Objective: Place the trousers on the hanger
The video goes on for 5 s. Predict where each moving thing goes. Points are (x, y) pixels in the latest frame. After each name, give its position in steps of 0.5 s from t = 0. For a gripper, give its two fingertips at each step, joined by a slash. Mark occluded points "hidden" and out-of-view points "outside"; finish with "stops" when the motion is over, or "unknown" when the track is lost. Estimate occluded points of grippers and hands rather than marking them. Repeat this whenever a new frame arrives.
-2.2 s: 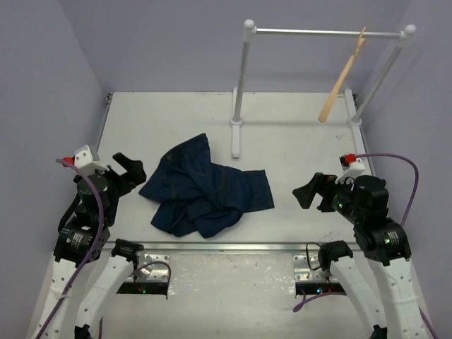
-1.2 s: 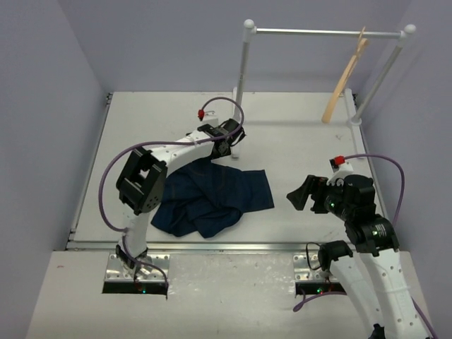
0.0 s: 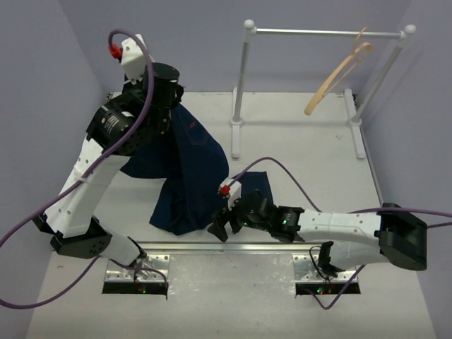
dark blue denim trousers: (182, 162) (182, 163) (179, 161) (184, 158) (203, 145) (225, 161) (210, 172) (195, 168) (184, 165) (181, 162) (178, 162)
robot's left gripper: (158, 89)/(158, 89) (150, 90)/(150, 90) (143, 92)/(143, 92) (124, 88)/(124, 88) (139, 68)/(139, 68) (108, 77)/(108, 77) (134, 106)/(134, 106) (108, 98)/(108, 98) (117, 91)/(117, 91) (107, 94)/(107, 94) (102, 112)/(102, 112)
robot's right gripper: (208, 229)/(222, 212) (202, 237)/(211, 222) (185, 233)/(191, 222) (223, 209)/(223, 209) (316, 150)/(316, 150) (309, 158)/(309, 158) (282, 147)/(282, 147) (268, 171)/(284, 165) (276, 218)/(291, 216) (282, 197)/(302, 197) (266, 174)/(282, 169)

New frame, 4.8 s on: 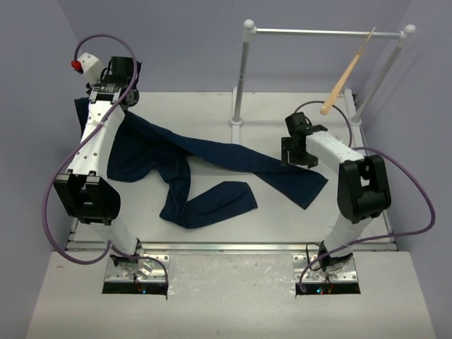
dark blue denim trousers: (179, 160) (177, 163) (176, 163) (175, 162) (175, 162) (186, 152) (189, 153) (187, 152) (186, 150) (195, 153) (202, 157)
beige clothes hanger: (346, 75) (348, 74) (352, 73) (349, 74) (353, 76) (358, 76) (354, 75) (350, 73) (351, 74) (352, 75) (355, 76)
robot's left gripper: (102, 103)/(102, 103) (102, 110)/(102, 110) (104, 107)/(104, 107) (103, 107)/(103, 107) (99, 110)/(99, 110) (118, 95)/(118, 95) (110, 85)/(128, 72) (115, 150)/(130, 128) (112, 170)/(129, 149) (108, 176)/(124, 154) (121, 175)/(135, 155)
robot's right gripper: (288, 167)/(307, 167) (241, 192)/(256, 178) (234, 169)/(240, 162) (238, 163)/(238, 163) (246, 143)/(246, 143) (251, 132)/(251, 132) (245, 140)/(264, 128) (225, 224)/(232, 203) (217, 212)/(218, 210) (254, 223)/(254, 223) (298, 195)/(298, 195)

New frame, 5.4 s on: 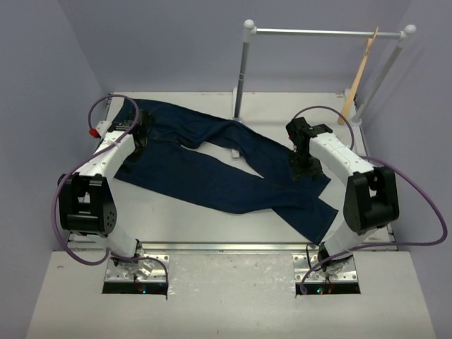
dark blue denim trousers: (208, 161) (208, 161) (208, 161) (205, 167) (203, 169) (203, 169) (203, 169) (203, 169) (203, 167) (204, 164) (207, 169)
robot's left gripper: (123, 169)/(136, 149) (153, 169)/(170, 153) (160, 170)/(178, 156) (152, 167)/(170, 153) (148, 166)/(166, 151) (141, 118)/(155, 100) (146, 112)/(158, 96) (141, 107)/(150, 93) (151, 103)/(151, 103) (144, 89)/(144, 89) (131, 104)/(131, 104)
robot's right gripper: (300, 183)/(312, 181) (290, 218)/(296, 217) (285, 214)/(289, 213) (291, 245)/(295, 243) (274, 206)/(290, 205) (278, 185)/(293, 187) (267, 216)/(278, 216) (266, 217)/(276, 215) (266, 217)/(276, 216) (269, 211)/(281, 211) (289, 179)/(307, 185)

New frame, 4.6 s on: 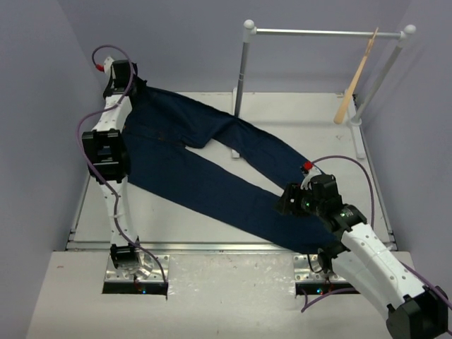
dark blue denim trousers: (204, 163) (207, 170) (210, 174) (210, 174) (207, 174) (205, 173) (206, 172) (203, 169) (201, 173) (208, 183) (209, 185)
robot's left gripper: (140, 83)/(140, 83) (128, 110)/(128, 110) (124, 124)/(124, 124) (124, 122)/(124, 122) (121, 116)/(121, 116) (122, 115)/(122, 115) (122, 112)/(122, 112) (115, 102)/(115, 102) (118, 90)/(118, 90) (103, 112)/(103, 112) (96, 134)/(97, 133)
robot's right gripper: (274, 206)/(287, 207) (294, 175)/(311, 182) (310, 166)/(327, 173) (316, 162)/(326, 165) (312, 166)/(322, 170) (313, 171)/(315, 172) (317, 166)/(317, 166) (320, 169)/(320, 169) (313, 186)/(313, 186) (320, 192)/(320, 192) (324, 192)/(324, 192)

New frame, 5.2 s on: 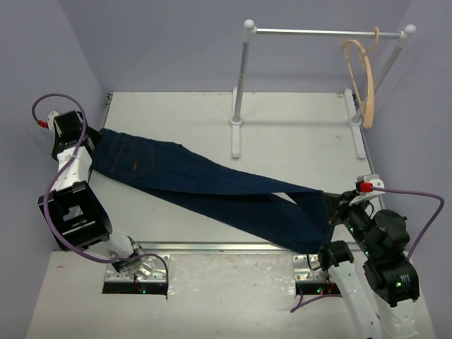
dark blue denim trousers: (208, 185) (211, 190) (210, 193) (210, 193) (205, 192) (201, 191) (201, 191) (191, 189) stops
robot's left gripper: (90, 143)/(95, 137) (104, 147)/(117, 127) (123, 150)/(136, 130) (146, 163)/(157, 144) (128, 175)/(133, 155) (118, 187)/(125, 166) (118, 175)/(131, 153) (124, 181)/(140, 163) (126, 183)/(142, 165) (127, 184)/(143, 166) (130, 185)/(146, 167)
robot's right gripper: (322, 193)/(322, 193) (321, 194)/(321, 194) (310, 192)/(333, 184) (274, 221)/(295, 220) (251, 198)/(273, 195) (265, 168)/(288, 166) (290, 193)/(301, 192) (291, 193)/(291, 193) (276, 223)/(288, 221) (295, 207)/(308, 209) (304, 219)/(313, 222)

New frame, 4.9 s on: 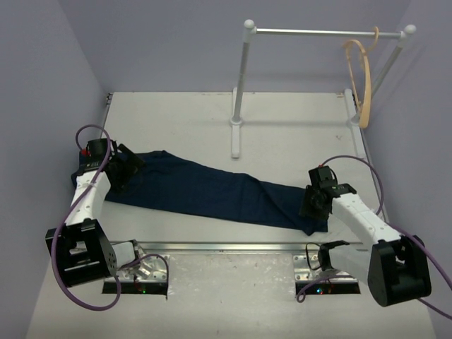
dark blue denim trousers: (190, 189) (190, 189) (190, 190) (191, 190) (192, 190) (193, 190) (194, 190) (198, 191) (206, 190) (210, 189) (210, 188)
robot's left gripper: (129, 185)/(146, 168) (132, 183)/(148, 166) (133, 183)/(149, 166) (135, 185)/(150, 167) (134, 185)/(149, 167) (133, 183)/(148, 165) (136, 184)/(151, 166) (131, 179)/(146, 160) (109, 168)/(125, 148) (110, 180)/(127, 161) (121, 186)/(135, 167)
robot's right gripper: (303, 216)/(312, 218) (307, 222)/(312, 224) (315, 212)/(315, 212) (329, 187)/(329, 187) (315, 187)/(330, 191) (317, 209)/(317, 209) (323, 208)/(323, 208) (305, 204)/(311, 206) (291, 207)/(314, 214) (299, 187)/(322, 195) (283, 194)/(305, 200)

